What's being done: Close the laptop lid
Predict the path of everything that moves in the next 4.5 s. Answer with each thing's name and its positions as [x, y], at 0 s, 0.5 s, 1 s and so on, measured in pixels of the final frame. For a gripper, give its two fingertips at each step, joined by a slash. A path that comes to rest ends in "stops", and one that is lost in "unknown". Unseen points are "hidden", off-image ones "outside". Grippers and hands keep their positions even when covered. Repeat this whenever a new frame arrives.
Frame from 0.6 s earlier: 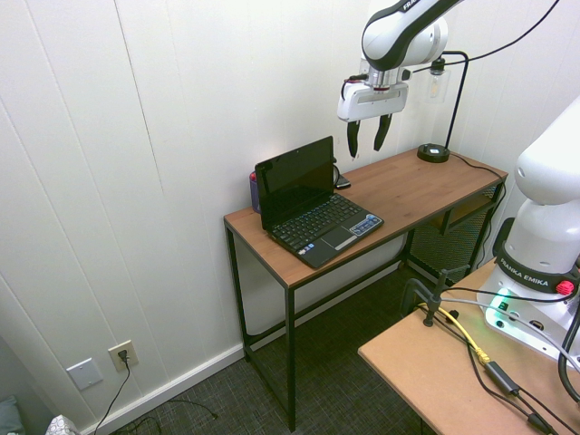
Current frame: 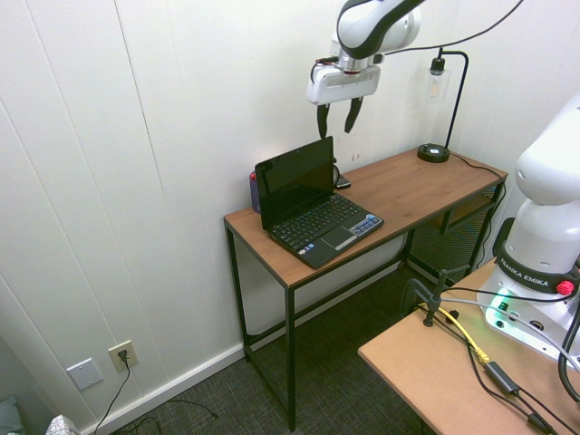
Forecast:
black laptop: [315, 205] [315, 205] [315, 205] [316, 205] [318, 209] [320, 212] [322, 216] [323, 221] [325, 226] [325, 228]
robot gripper: [323, 139]/[347, 132] [306, 146]/[328, 140] [290, 154]/[308, 149] [280, 162]/[294, 157] [292, 169]/[302, 165] [304, 175]/[310, 173] [315, 185]/[319, 184] [326, 200]/[329, 199] [336, 215]/[340, 214] [342, 223]/[345, 222]

